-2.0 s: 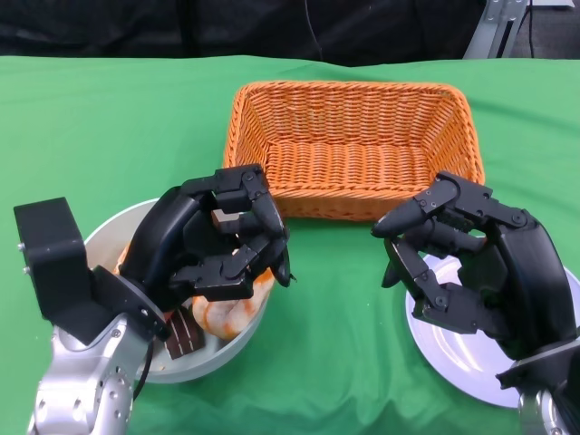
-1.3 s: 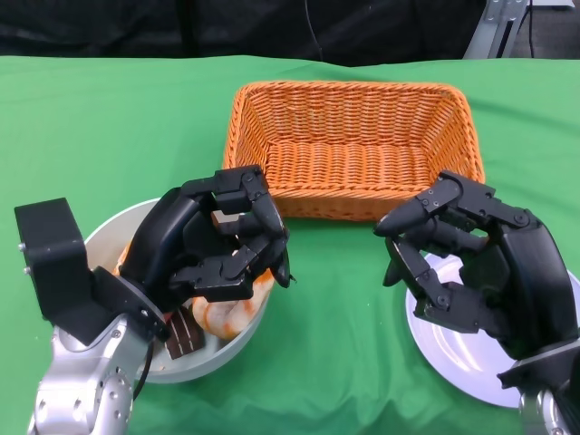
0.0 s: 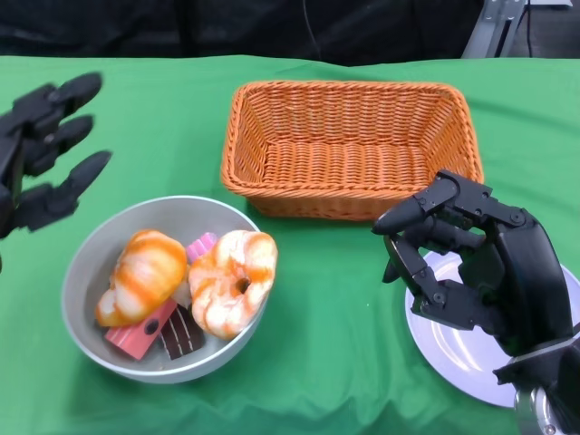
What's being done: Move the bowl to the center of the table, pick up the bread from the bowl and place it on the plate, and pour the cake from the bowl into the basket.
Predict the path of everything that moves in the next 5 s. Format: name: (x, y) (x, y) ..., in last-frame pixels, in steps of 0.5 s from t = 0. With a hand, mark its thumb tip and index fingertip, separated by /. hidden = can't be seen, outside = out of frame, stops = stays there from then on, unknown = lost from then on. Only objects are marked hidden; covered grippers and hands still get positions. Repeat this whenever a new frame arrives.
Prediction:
grey bowl: (167, 289) (167, 289) (167, 289) (172, 290) (186, 294) (209, 300) (250, 308) (284, 315) (302, 317) stops
golden ring-shaped bread: (143, 278) (143, 278) (144, 279) (149, 281) (161, 289) (181, 295) (218, 306) (249, 315) (266, 316) stops
pale ring-shaped bread: (233, 284) (233, 284) (233, 283) (238, 282) (253, 280) (275, 282) (314, 289) (346, 293) (362, 297) stops
left robot hand: (109, 154)/(99, 79) (74, 186)/(63, 139) (94, 211)/(90, 173) (103, 219)/(100, 189) (112, 233)/(112, 205) (130, 242)/(132, 214) (163, 258)/(169, 227) (191, 269)/(202, 237) (207, 272)/(220, 238) (206, 247)/(206, 196) (202, 217)/(200, 163)
right robot hand: (389, 237)/(373, 229) (387, 236)/(371, 229) (387, 232)/(371, 224) (392, 225)/(377, 215) (393, 221)/(375, 211) (390, 219)/(372, 210) (387, 216)/(368, 207) (385, 214)/(366, 205) (382, 210)/(362, 200) (380, 212)/(360, 202) (379, 223)/(360, 211)

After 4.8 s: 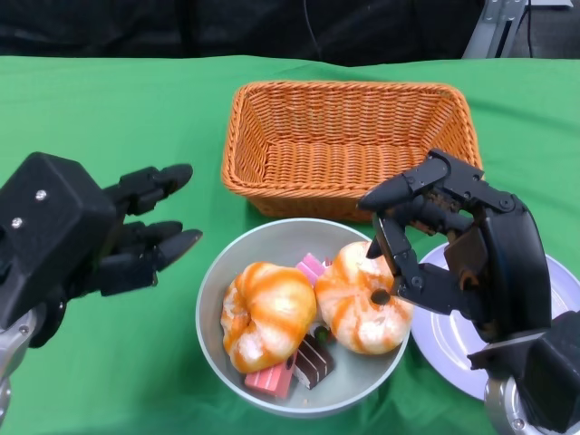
left robot hand: (200, 234)/(191, 170) (206, 191)/(214, 152) (217, 184)/(227, 162) (227, 186)/(238, 177) (231, 188)/(244, 180) (238, 190)/(252, 183) (243, 192)/(258, 185) stops
right robot hand: (378, 215)/(358, 205) (380, 234)/(363, 221) (389, 313)/(354, 244) (397, 390)/(340, 268) (392, 382)/(328, 275) (380, 358)/(319, 264) (366, 359)/(307, 271) (360, 371)/(301, 292) (357, 377)/(303, 308) (354, 376)/(303, 308) (351, 368)/(303, 300)

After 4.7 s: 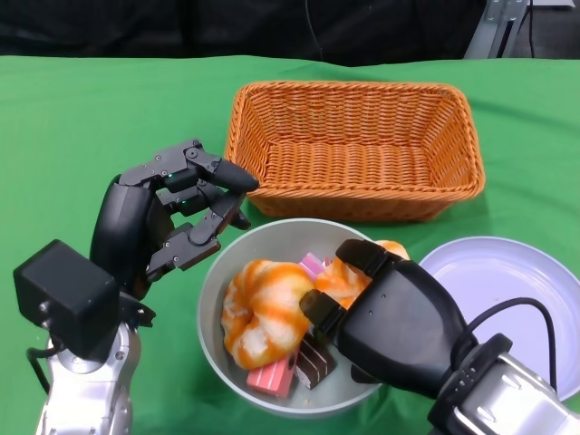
grey bowl: (304, 317) (304, 314) (304, 312) (302, 307) (299, 301) (298, 299) (298, 300) (300, 301) (301, 301) (301, 305) (291, 312)
golden ring-shaped bread: (267, 313) (266, 306) (265, 299) (264, 294) (264, 293) (263, 295) (264, 295) (266, 294) (266, 294) (266, 298) (251, 312)
pale ring-shaped bread: (365, 295) (364, 290) (362, 284) (361, 282) (359, 284) (358, 287) (359, 294) (360, 294) (361, 292) (359, 290) (343, 280)
right robot hand: (353, 373)/(303, 305) (350, 365)/(303, 296) (346, 357)/(303, 287) (342, 350)/(302, 284) (337, 346)/(300, 290) (329, 337)/(297, 296) (327, 324)/(296, 296) (325, 313)/(294, 291) (337, 333)/(299, 289) (359, 381)/(309, 315) (348, 383)/(296, 305)

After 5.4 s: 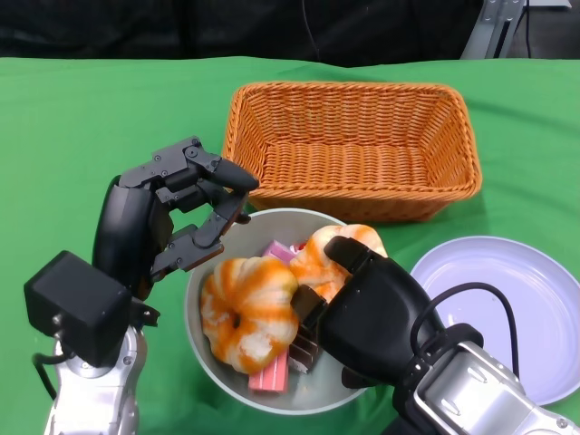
grey bowl: (289, 311) (288, 309) (286, 307) (283, 307) (279, 307) stops
golden ring-shaped bread: (249, 313) (249, 310) (248, 310) (245, 312) (240, 314) (237, 318) (236, 320) (236, 319) (238, 317) stops
pale ring-shaped bread: (339, 276) (337, 275) (335, 274) (333, 276) (328, 278) (325, 280) (325, 284) (327, 290) (330, 294) stops
left robot hand: (244, 193)/(258, 185) (244, 193)/(258, 185) (244, 193)/(258, 185) (244, 193)/(259, 185) (244, 194)/(260, 186) (243, 195)/(260, 188) (241, 196)/(258, 189) (238, 197)/(256, 191) (236, 198)/(254, 191) stops
right robot hand: (343, 378)/(295, 301) (336, 371)/(293, 299) (331, 365)/(290, 299) (329, 361)/(286, 302) (324, 357)/(281, 304) (316, 348)/(280, 310) (311, 340)/(279, 312) (308, 333)/(279, 312) (307, 326)/(282, 311) (311, 311)/(287, 293) (314, 307)/(291, 289)

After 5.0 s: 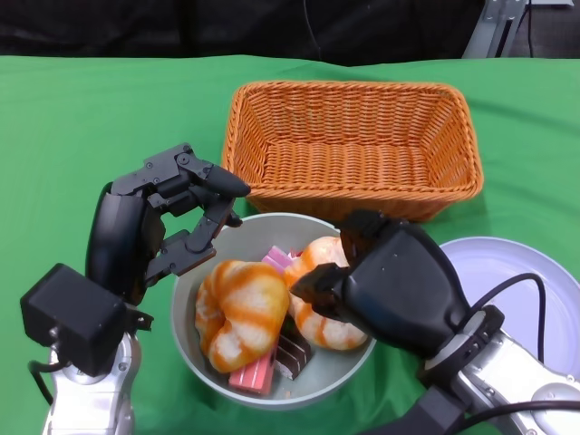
pale ring-shaped bread: (332, 294) (332, 290) (332, 286) (332, 282) stops
left robot hand: (231, 197)/(249, 190) (229, 196)/(246, 189) (212, 182)/(231, 176) (195, 169)/(215, 162) (179, 155)/(199, 149) (169, 138)/(188, 130) (169, 134)/(187, 125) (169, 130)/(187, 121) (172, 132)/(189, 122) stops
right robot hand: (314, 307)/(291, 289) (328, 315)/(293, 285) (320, 338)/(274, 299) (311, 360)/(255, 314) (303, 382)/(236, 328) (290, 357)/(234, 310) (285, 352)/(224, 300) (285, 343)/(227, 296) (282, 345)/(225, 304) (279, 347)/(224, 311) (276, 346)/(224, 311)

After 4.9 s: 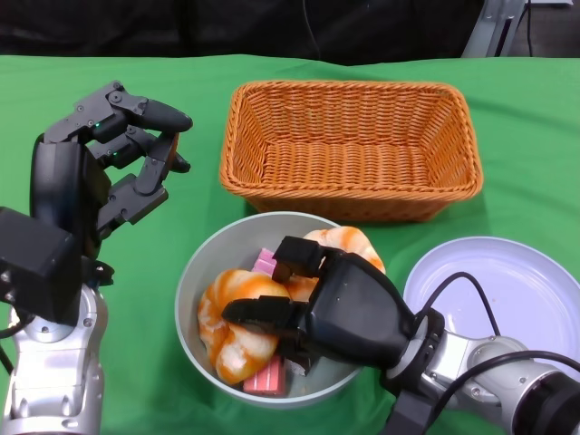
golden ring-shaped bread: (244, 324) (244, 322) (258, 300) (272, 278) (307, 252) (373, 217) (459, 254) (482, 278) (481, 302) (478, 312) (476, 323)
left robot hand: (174, 133)/(191, 123) (171, 133)/(189, 124) (166, 136)/(182, 127) (160, 138)/(174, 129) (157, 141)/(169, 132) (156, 143)/(168, 134) (150, 141)/(162, 133) (144, 140)/(155, 132) stops
right robot hand: (276, 347)/(224, 312) (274, 343)/(225, 310) (291, 323)/(246, 285) (309, 304)/(268, 260) (345, 283)/(312, 234) (411, 260)/(389, 204) (485, 302)/(473, 245) (502, 325)/(495, 270) (500, 343)/(491, 289) (498, 353)/(486, 300) (497, 362)/(481, 312)

